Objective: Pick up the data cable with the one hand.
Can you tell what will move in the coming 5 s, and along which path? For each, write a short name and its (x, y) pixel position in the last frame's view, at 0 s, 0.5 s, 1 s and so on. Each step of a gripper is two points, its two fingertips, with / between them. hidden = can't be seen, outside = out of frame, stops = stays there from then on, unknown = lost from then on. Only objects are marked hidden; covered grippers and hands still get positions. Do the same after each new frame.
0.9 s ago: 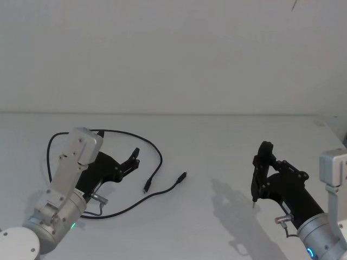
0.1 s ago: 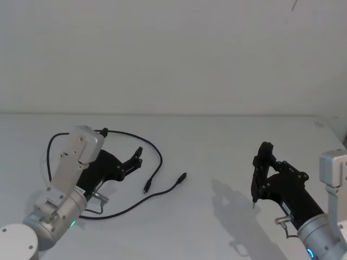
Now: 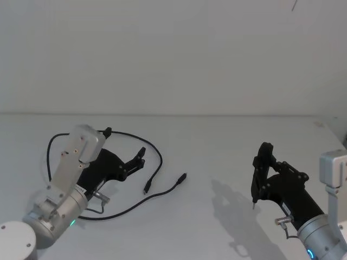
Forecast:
left gripper: (110, 128)/(144, 148) (126, 134)/(158, 156) (135, 145)/(162, 167) (137, 158)/(163, 180) (140, 171)/(164, 193) (141, 180)/(165, 202) (140, 185)/(164, 207) (143, 189)/(164, 207) (150, 193)/(162, 202) (152, 192)/(158, 197) (154, 191)/(156, 193)

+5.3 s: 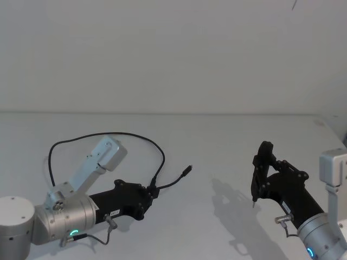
black data cable: (114, 173) (118, 174) (119, 175) stops
black voltage tester pen: (261, 172) (259, 168) (251, 158) (243, 147) (236, 140) (231, 139) (225, 137) (220, 136) (219, 136) stops
left gripper: (156, 190)/(158, 193) (159, 192)/(161, 197) (159, 194)/(162, 198) (160, 196)/(162, 200) stops
right gripper: (255, 159)/(268, 155) (254, 158)/(267, 153) (247, 146)/(260, 142) (240, 134)/(253, 132) (234, 127)/(246, 125) (228, 125)/(241, 123) (224, 123)/(237, 121) (219, 122)/(232, 120) (218, 122)/(231, 120) stops

